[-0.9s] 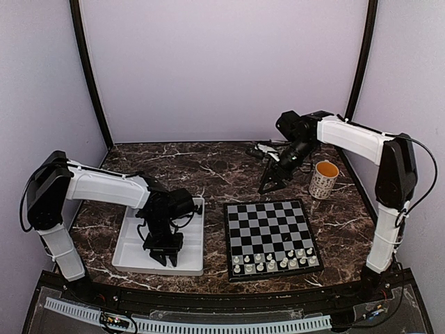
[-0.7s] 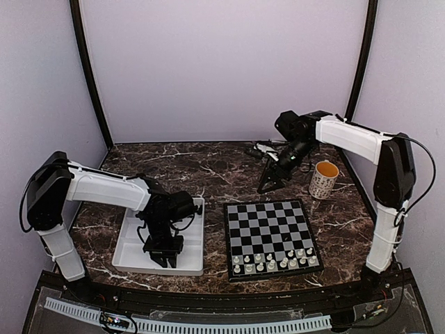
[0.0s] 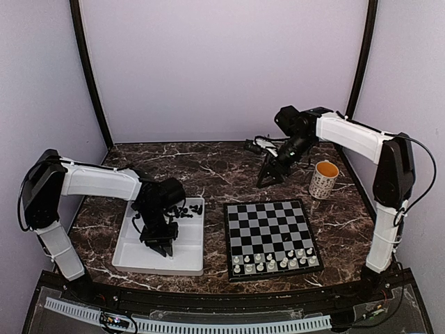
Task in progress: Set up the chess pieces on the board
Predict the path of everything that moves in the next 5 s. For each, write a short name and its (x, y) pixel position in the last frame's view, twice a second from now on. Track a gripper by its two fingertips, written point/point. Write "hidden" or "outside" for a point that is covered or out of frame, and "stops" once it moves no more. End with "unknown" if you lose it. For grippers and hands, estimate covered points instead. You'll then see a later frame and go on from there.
white chess pawn: (169, 255) (175, 246) (183, 244) (180, 238) (179, 234) (179, 232) (179, 232) (190, 230) (227, 232) (279, 237) (286, 241)
robot's left gripper: (167, 256)/(171, 255) (172, 245)/(176, 244) (180, 244)/(183, 243) (176, 239)/(179, 236) (176, 235)/(177, 232) (177, 232)/(178, 229) (177, 232)/(179, 228) (172, 229)/(178, 219) (162, 216)/(170, 208) (159, 215)/(168, 208) (158, 216)/(167, 208)
robot's right gripper: (258, 187)/(260, 178) (240, 200)/(240, 188) (214, 225)/(216, 212) (193, 232)/(197, 220) (183, 233)/(187, 222) (181, 234)/(184, 227) (181, 232)/(182, 231) (186, 235)/(186, 233) (241, 220)/(240, 219) (288, 235)/(287, 234) (292, 240)/(290, 236)

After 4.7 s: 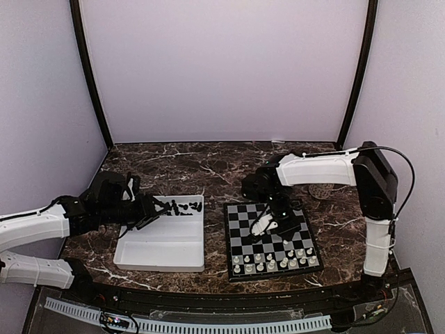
white chess pawn: (285, 241) (286, 241) (288, 241) (288, 242) (287, 242) (282, 248) (280, 252) stops
robot's left gripper: (158, 215)/(167, 208) (159, 217)/(168, 209) (162, 219)/(171, 212) (165, 219)/(174, 212) (166, 220)/(175, 213) (168, 222)/(177, 215) (168, 222)/(177, 215) (169, 223)/(178, 216) (168, 222)/(178, 216) (152, 180)/(170, 180) (140, 167)/(167, 170)
robot's right gripper: (290, 239)/(290, 238) (292, 240)/(290, 234) (295, 244)/(294, 238) (292, 243)/(291, 238) (290, 242)/(290, 241) (283, 246)/(282, 245) (283, 253)/(282, 251) (283, 256)/(282, 252) (281, 249)/(279, 243) (303, 181)/(308, 165) (325, 158)/(349, 147)

